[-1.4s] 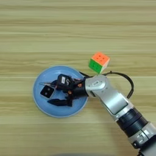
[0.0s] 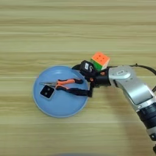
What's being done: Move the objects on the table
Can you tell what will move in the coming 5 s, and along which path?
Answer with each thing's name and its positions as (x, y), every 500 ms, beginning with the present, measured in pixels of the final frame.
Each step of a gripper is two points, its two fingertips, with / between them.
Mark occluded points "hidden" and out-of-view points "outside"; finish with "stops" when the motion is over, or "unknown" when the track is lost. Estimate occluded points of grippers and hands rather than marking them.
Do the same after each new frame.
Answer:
orange and black needle-nose pliers: (63, 85) (63, 85) (63, 85) (63, 85) (63, 85) (62, 82) (63, 71) (83, 60) (106, 51) (125, 51) (136, 64)
black two-finger robot gripper: (72, 68)/(66, 90) (72, 71)/(67, 92) (72, 74)/(68, 93) (72, 77)/(69, 94) (72, 78)/(69, 94) (71, 75)/(68, 90) (73, 64)/(69, 79) (93, 54)/(87, 69) (117, 46)/(110, 61) (136, 47)/(128, 61) (146, 62)/(138, 73)

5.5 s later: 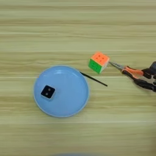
black two-finger robot gripper: (141, 70)/(134, 81) (141, 69)/(132, 80) (137, 54)/(126, 68) (129, 39)/(117, 56) (112, 33)/(100, 52) (97, 37)/(86, 57) (82, 49)/(73, 70) (66, 63)/(58, 85) (58, 72)/(51, 95) (55, 78)/(48, 101) (52, 82)/(45, 105)

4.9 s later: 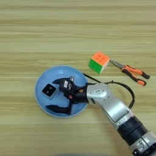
small black and silver cube camera: (49, 91) (49, 91) (47, 89) (48, 89) (60, 73) (73, 57) (92, 45) (114, 45) (122, 56) (122, 70) (122, 81)
black two-finger robot gripper: (52, 83)/(46, 107) (50, 82)/(45, 100) (51, 83)/(45, 97) (51, 82)/(46, 96) (65, 68)/(58, 80) (78, 53)/(69, 64) (97, 42)/(88, 52) (120, 42)/(110, 52) (128, 52)/(118, 63) (127, 66)/(119, 76) (127, 76)/(119, 87)

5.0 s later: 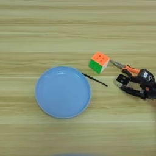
Rubik's cube: (99, 63) (99, 63) (99, 63) (99, 63) (99, 63) (99, 63) (99, 63) (98, 63) (97, 62) (93, 45) (78, 59)
black two-finger robot gripper: (127, 76)/(119, 87) (125, 77)/(118, 89) (120, 52)/(108, 69) (115, 52)/(103, 68) (110, 53)/(97, 66) (107, 55)/(94, 67) (106, 56)/(92, 68) (104, 57)/(92, 67) (103, 57)/(92, 66) (99, 39)/(87, 50) (84, 51)/(73, 65)

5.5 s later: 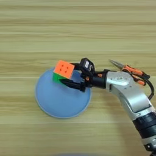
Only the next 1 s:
Rubik's cube: (63, 72) (60, 79) (57, 84)
black two-finger robot gripper: (68, 64)/(59, 80) (65, 70)/(56, 87) (63, 75)/(54, 93)

